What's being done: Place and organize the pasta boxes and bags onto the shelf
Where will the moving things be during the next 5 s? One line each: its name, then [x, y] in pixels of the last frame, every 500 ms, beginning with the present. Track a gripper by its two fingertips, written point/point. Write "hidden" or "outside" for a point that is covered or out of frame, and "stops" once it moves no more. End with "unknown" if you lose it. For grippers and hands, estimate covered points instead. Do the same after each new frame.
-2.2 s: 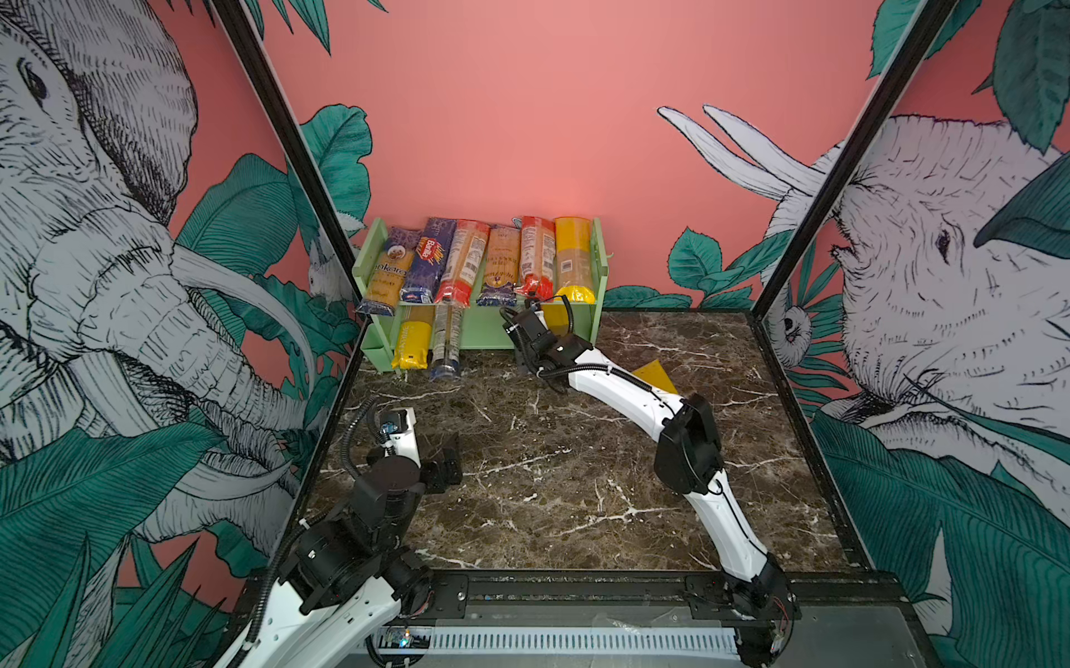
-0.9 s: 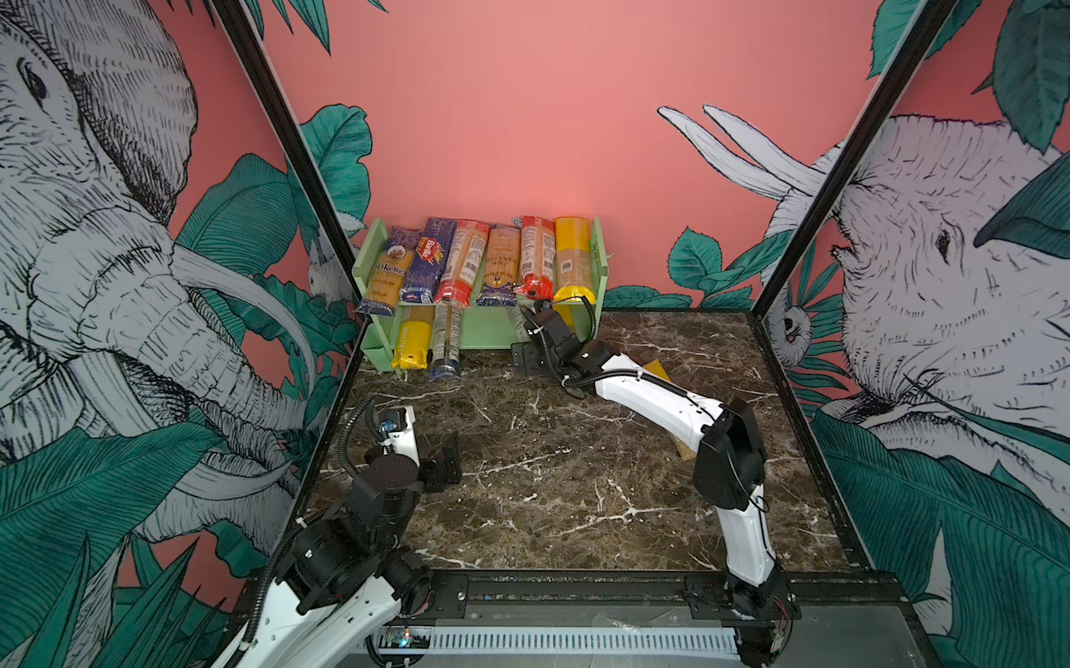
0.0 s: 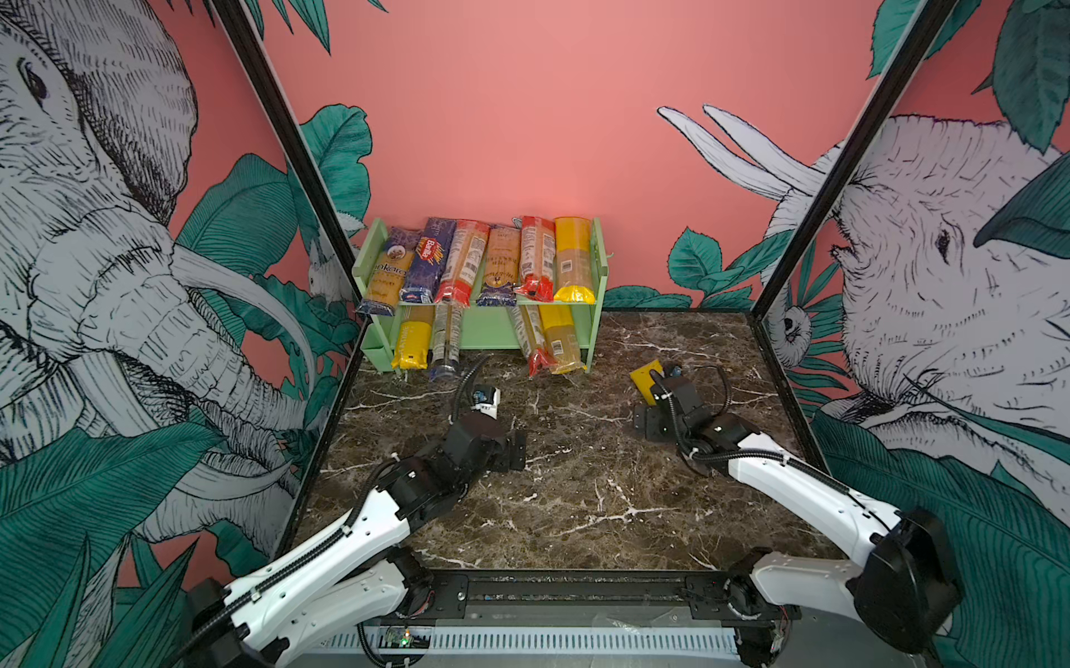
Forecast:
yellow spaghetti bag: [667, 409] [667, 409] [664, 408] [661, 407] [659, 407] [656, 406] [622, 423] [558, 429] [530, 427] stops
robot's left gripper: [482, 427]/[527, 433] [520, 426]/[563, 441] [518, 423]/[562, 436] [501, 424]/[546, 437] [487, 427]/[533, 438] [479, 429]/[526, 440] [462, 435]/[509, 443] [441, 448]/[489, 452] [434, 456]/[483, 458] [462, 466]/[508, 467] [501, 471]/[545, 473]
robot's right gripper: [637, 414]/[681, 416] [678, 431]/[720, 445] [657, 440]/[695, 454] [646, 430]/[687, 439] [647, 421]/[688, 426] [651, 425]/[671, 428] [616, 447]/[629, 447] [551, 451]/[565, 450] [509, 452]/[544, 448] [576, 462]/[618, 455] [622, 456]/[666, 456]

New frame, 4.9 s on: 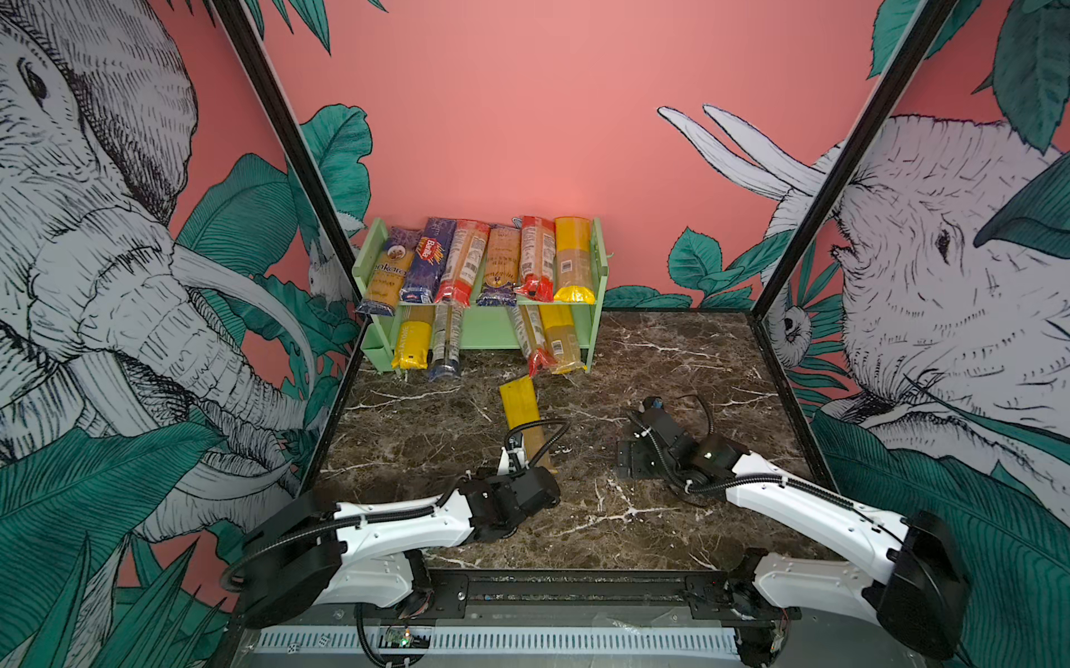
yellow spaghetti bag: [527, 428] [527, 428] [524, 423] [518, 417] [510, 423] [510, 423] [509, 422] [509, 421] [504, 423] [486, 432] [475, 429]
robot's left gripper: [496, 470]/[540, 473] [509, 470]/[551, 472] [514, 470]/[556, 471] [524, 466]/[540, 465] [498, 474]/[525, 472] [509, 458]/[551, 453] [500, 458]/[540, 449] [506, 454]/[539, 444] [507, 458]/[520, 454] [475, 480]/[490, 479] [466, 471]/[481, 471]
robot's right gripper: [618, 455]/[661, 454] [630, 458]/[674, 459] [633, 456]/[676, 457] [634, 457]/[677, 458] [633, 458]/[677, 458] [635, 458]/[678, 458] [642, 455]/[686, 456] [642, 456]/[686, 456] [640, 458]/[683, 458] [624, 451]/[666, 451] [616, 447]/[655, 445]

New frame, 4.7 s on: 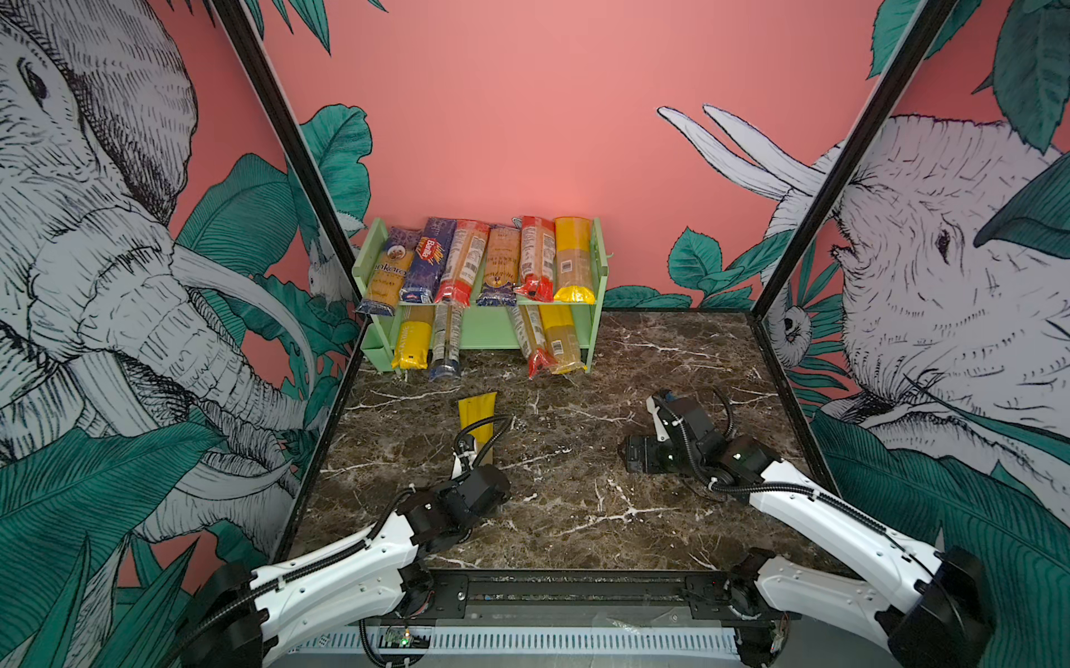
yellow spaghetti bag: [478, 436] [473, 424] [480, 386] [478, 349] [481, 330] [490, 324] stops
robot's left gripper: [470, 477]/[485, 477] [464, 469]/[479, 469] [479, 426]/[495, 427] [472, 388]/[487, 388] [480, 364]/[494, 363] [483, 342]/[496, 341] [475, 344]/[508, 342] [467, 346]/[509, 342] [439, 383]/[485, 381] [401, 415]/[448, 413] [385, 414]/[430, 407]
robot's right gripper: [620, 449]/[660, 448] [614, 444]/[653, 442] [610, 440]/[649, 437] [605, 432]/[644, 429] [605, 419]/[645, 416] [607, 413]/[647, 411] [612, 414]/[653, 412] [618, 412]/[660, 410] [643, 417]/[688, 414] [671, 438]/[718, 433] [688, 424]/[737, 421]

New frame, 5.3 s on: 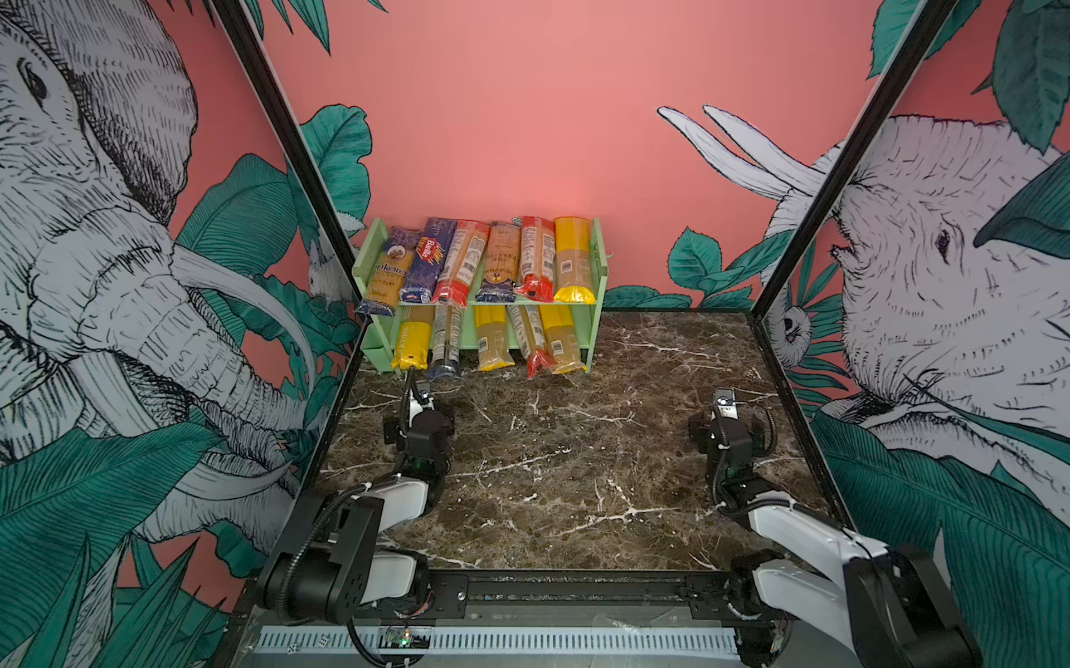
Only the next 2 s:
robot's left gripper: [391, 410]/[434, 403] [402, 394]/[444, 392] stops
robot's right gripper: [703, 413]/[750, 416] [697, 406]/[739, 409] [686, 399]/[727, 399] stops

